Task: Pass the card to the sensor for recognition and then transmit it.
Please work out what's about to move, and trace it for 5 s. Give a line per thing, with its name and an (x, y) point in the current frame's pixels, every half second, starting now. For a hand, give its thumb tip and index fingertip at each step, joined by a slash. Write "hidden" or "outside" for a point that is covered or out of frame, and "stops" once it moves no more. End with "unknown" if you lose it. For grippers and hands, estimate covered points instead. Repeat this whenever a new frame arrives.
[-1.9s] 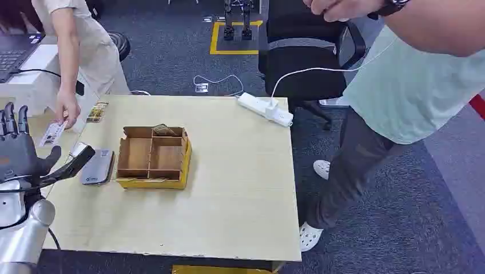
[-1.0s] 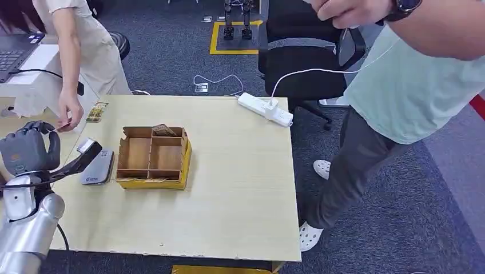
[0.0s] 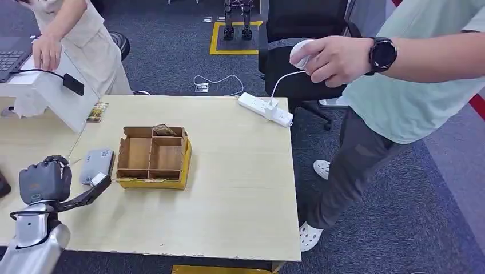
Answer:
white printed card: (69, 165) (75, 163) (80, 163) (82, 166) (85, 172) (82, 172) hidden hidden hidden (30, 48) (23, 54)
left robot hand: (67, 167)/(64, 160) (76, 163)/(73, 158) (81, 163)/(78, 158) (83, 168)/(79, 162) (85, 175)/(82, 169) (84, 174)/(81, 167) (61, 137)/(56, 131) (45, 124)/(46, 109) (43, 140)/(53, 108) (40, 155)/(60, 108) (77, 187)/(101, 142)
human hand (woman's) on the left: (36, 64)/(44, 70) (36, 65)/(46, 70) (36, 65)/(47, 70) (36, 65)/(47, 70) (37, 67)/(49, 72) (39, 68)/(50, 73) (50, 64)/(54, 72) (54, 58)/(52, 67) (47, 51)/(46, 58) (41, 44)/(39, 49) (27, 48)/(29, 54)
human hand (man's, with watch) on the right: (305, 46)/(291, 61) (286, 42)/(272, 56) (276, 51)/(262, 66) (279, 73)/(266, 86) (281, 77)/(268, 90) (278, 32)/(267, 42) outside outside outside outside outside

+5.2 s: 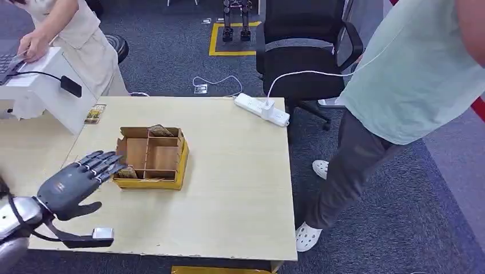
yellow picture card: (151, 180) hidden hidden hidden hidden hidden hidden hidden hidden (22, 45) (14, 42)
tan printed card: (126, 171) (126, 171) (126, 171) (126, 171) (126, 171) (126, 171) hidden (119, 154) stops
left robot hand: (102, 204)/(127, 165) (161, 213)/(183, 176) (160, 195)/(173, 157) (155, 197)/(168, 159) (149, 197)/(163, 159) (149, 186)/(155, 173) (139, 176)/(142, 165) (86, 142)/(86, 132) (44, 87)/(40, 77) (36, 62)/(31, 53) outside
human hand (woman's) on the left: (19, 53)/(24, 61) (18, 55)/(24, 64) (23, 58)/(30, 63) (23, 57)/(28, 62) (22, 56)/(27, 61) (21, 56)/(27, 61) (20, 54)/(26, 60) (27, 44)/(27, 52) (67, 61)/(75, 66) (36, 56)/(38, 64) (23, 51)/(27, 55)
human hand (man's, with watch) on the right: outside outside (347, 1)/(351, 7) (337, 2)/(329, 8) (339, 4)/(330, 11) (339, 5)/(330, 14) outside outside outside outside outside

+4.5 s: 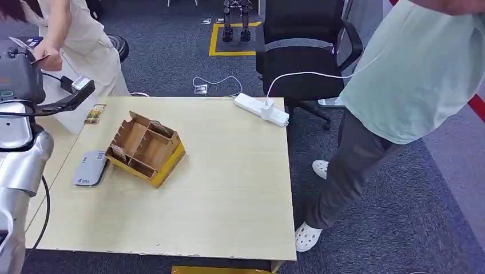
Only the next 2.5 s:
yellow picture card: (22, 45) (14, 42) (7, 40) (21, 39) (102, 53) (124, 123)
human hand (woman's) on the left: (36, 56)/(38, 64) (23, 51)/(27, 55) (11, 46)/(17, 49) (24, 46)/(28, 54) (109, 54)/(111, 58) (130, 116)/(130, 121)
human hand (man's, with watch) on the right: outside outside (394, 95)/(383, 59) outside outside (412, 178)/(419, 198)

